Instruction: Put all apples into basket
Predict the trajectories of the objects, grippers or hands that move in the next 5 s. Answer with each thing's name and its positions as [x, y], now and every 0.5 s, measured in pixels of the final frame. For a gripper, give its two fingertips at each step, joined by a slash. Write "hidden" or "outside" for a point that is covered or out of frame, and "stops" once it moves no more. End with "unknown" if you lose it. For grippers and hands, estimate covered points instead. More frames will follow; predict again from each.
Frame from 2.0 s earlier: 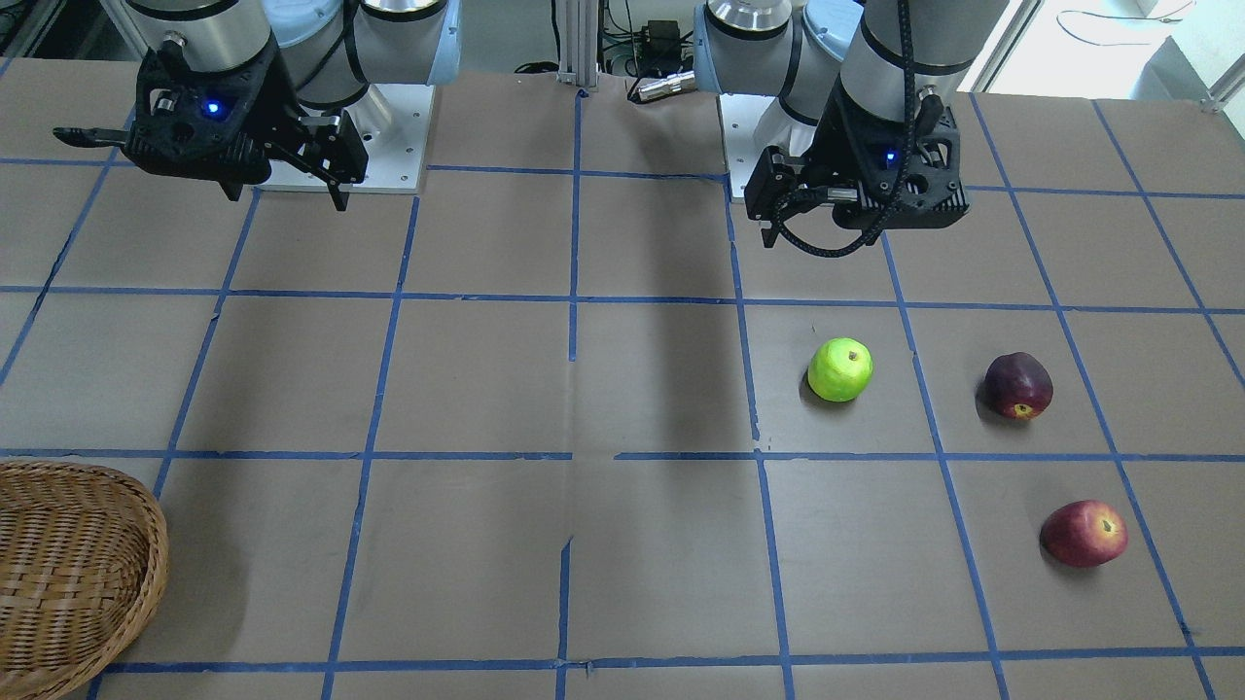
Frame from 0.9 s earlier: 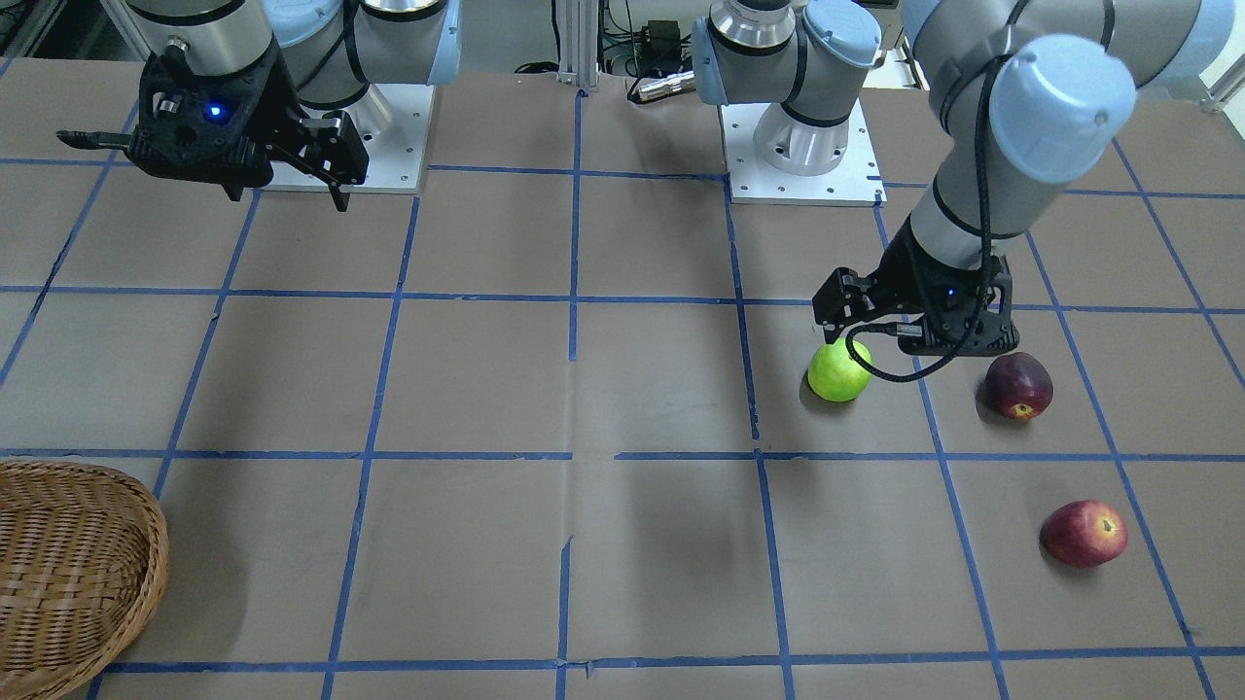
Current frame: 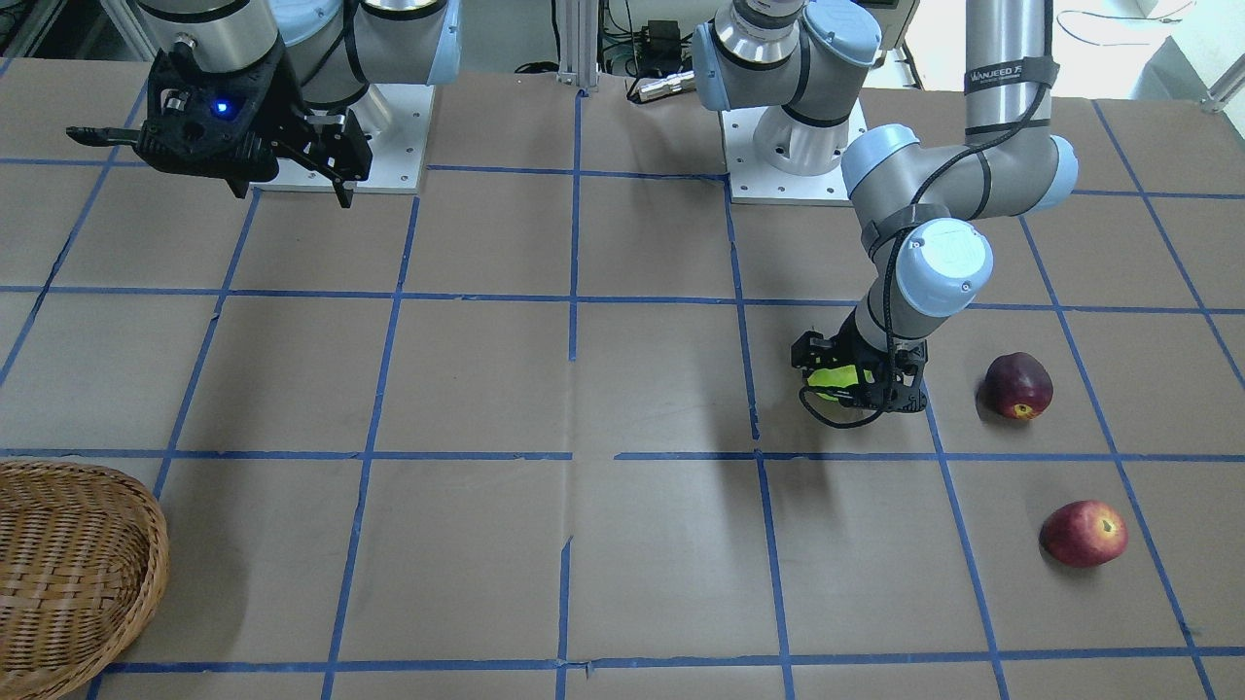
green apple: [838, 369] [838, 369] [767, 395] [684, 424] [614, 445] [583, 446] [592, 449] [599, 451] [599, 451] [599, 451] [558, 457]
robot's left gripper: [870, 376]/[805, 371] [866, 376]/[804, 371] [851, 387]/[798, 395] [750, 417]/[699, 442] [629, 434]/[581, 467] [625, 426]/[568, 462] [804, 418]/[733, 439] [981, 385]/[903, 378] [1072, 388]/[1000, 366] [1051, 403]/[987, 381] [1037, 413]/[978, 393]
robot's right gripper: [339, 200]/[241, 189] [338, 197]/[240, 187] [338, 200]/[241, 189] [340, 228]/[243, 217] [345, 280]/[251, 270] [352, 331]/[260, 322] [397, 375]/[308, 367] [510, 419]/[427, 406] [625, 464]/[549, 451] [630, 468]/[559, 456] [633, 459]/[565, 448]

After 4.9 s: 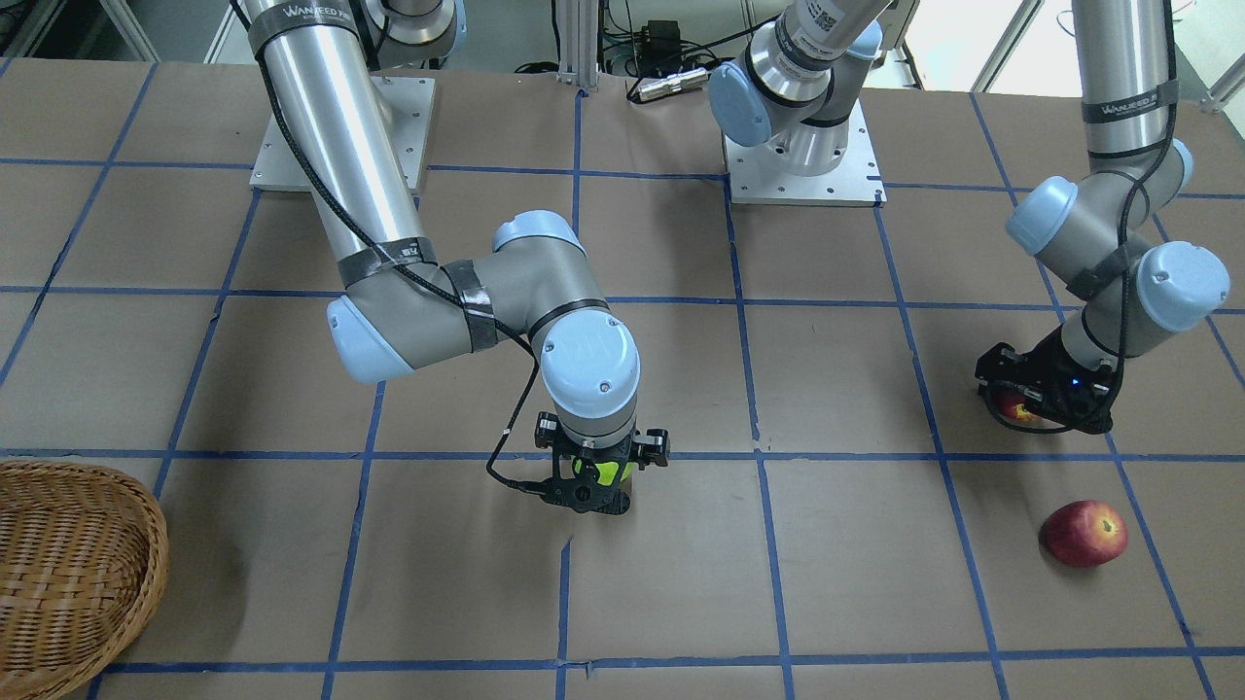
green apple: [599, 451] [455, 472] [310, 492] hidden hidden hidden hidden hidden hidden hidden hidden
dark purple apple: [1015, 387] [964, 402] [912, 418] [817, 428] [704, 437] [592, 446] [571, 446] stops
robot's left gripper: [1039, 412]/[978, 391] [1033, 415]/[981, 402] [965, 432]/[907, 433] [778, 439]/[725, 460] [619, 434]/[572, 460] [606, 438]/[546, 470] [673, 437]/[604, 463] [911, 477]/[829, 481] [1119, 496]/[1037, 478] [1153, 520]/[1079, 497] [1122, 536]/[1054, 514]
robot's right gripper: [633, 460]/[564, 449] [621, 455]/[560, 444] [423, 494]/[350, 476] [57, 512]/outside outside outside outside [50, 500]/outside [402, 435]/[306, 450] [547, 389]/[471, 414] [578, 406]/[510, 434]

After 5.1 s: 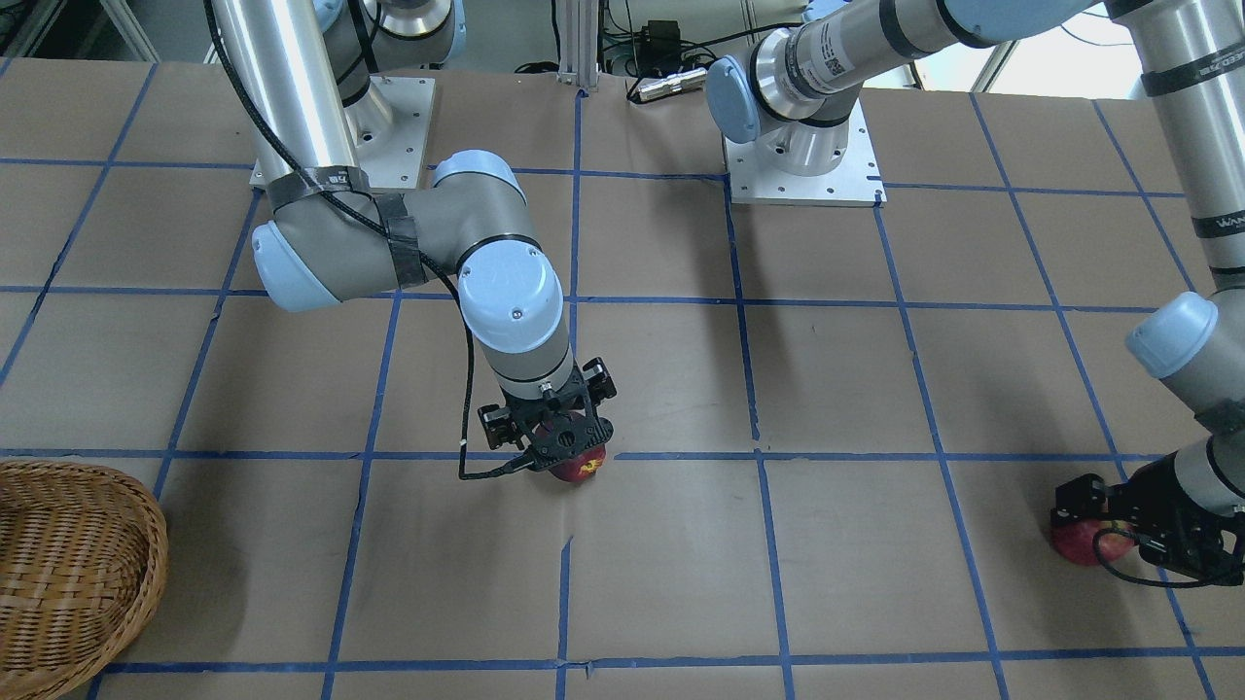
dark purple apple: [570, 445] [570, 445] [567, 450] [447, 476] [172, 526] [70, 545] [37, 551] [5, 557] stops
red apple: [1089, 533] [1073, 512] [1003, 474] [868, 437] [701, 418] [634, 418] [606, 426] [578, 434] stops
robot's left gripper: [1118, 540]/[1052, 518] [1102, 535]/[1046, 519] [1029, 472]/[975, 464] [902, 433]/[848, 436] [724, 410]/[671, 424] [609, 409]/[560, 430] [627, 418]/[565, 445] [726, 358]/[650, 379] [830, 265]/[739, 267] [857, 236]/[765, 238] [871, 236]/[777, 239]
robot's right gripper: [583, 410]/[516, 439] [593, 415]/[528, 444] [591, 426]/[531, 454] [543, 451]/[483, 473] [225, 520]/[147, 520] [24, 549]/outside [7, 558]/outside [1, 568]/outside [64, 514]/outside [355, 421]/[258, 424] [514, 408]/[429, 407]

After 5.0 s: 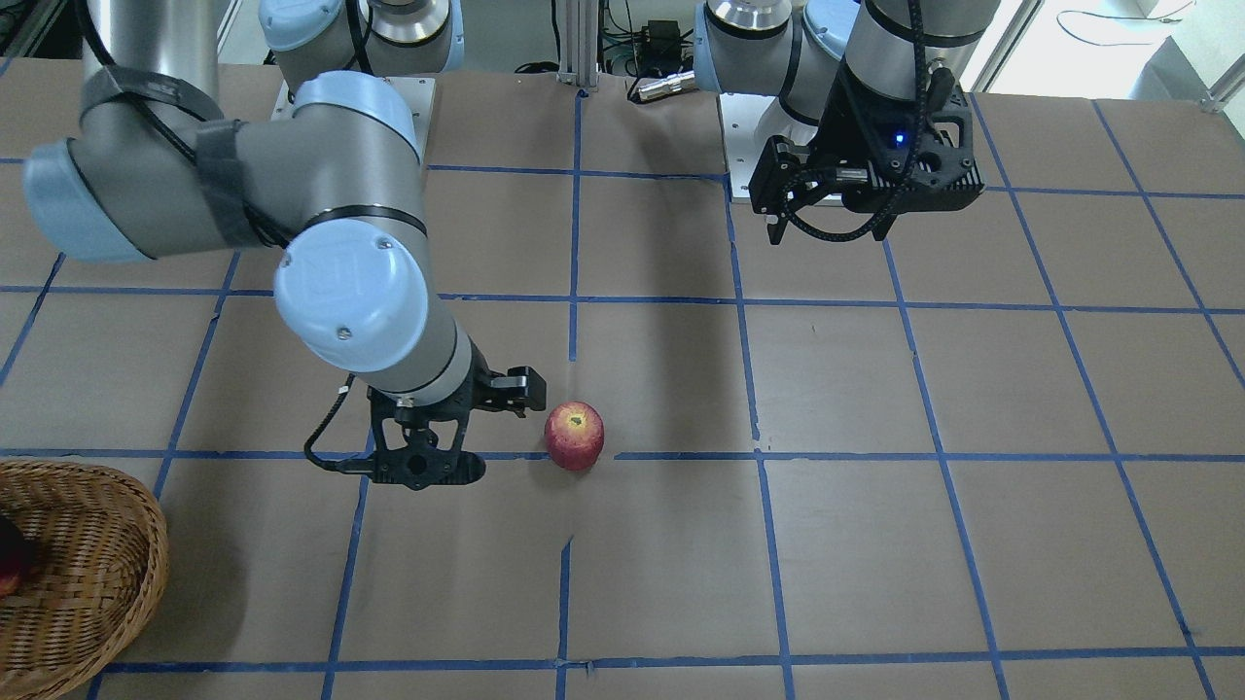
red apple: [574, 436] [574, 436] [574, 437] [574, 440] [574, 443] [394, 468] [214, 494] [59, 519] [50, 548] [46, 571] [51, 589]
robot's right gripper: [514, 408]/[429, 407] [591, 432]/[515, 427] [596, 435]/[524, 429] [606, 441]/[536, 436] [603, 432]/[537, 427] [552, 439]/[491, 434] [276, 441]/[202, 432] [81, 521]/[2, 514] [75, 549]/[2, 543] [75, 552]/outside [107, 445]/outside

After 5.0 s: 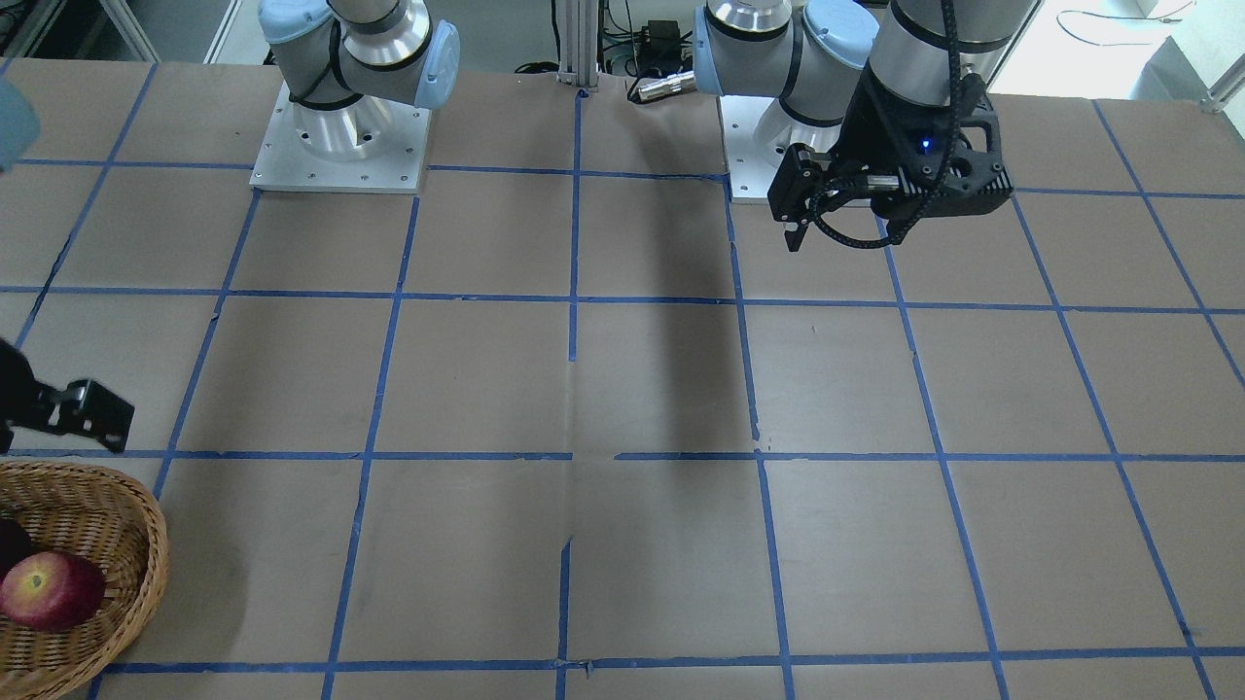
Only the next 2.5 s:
robot's right gripper: [107, 445]/outside [181, 233]/[62, 232] [293, 216]/[183, 214] [334, 216]/[230, 216] [324, 199]/[219, 190] [319, 193]/[215, 181]

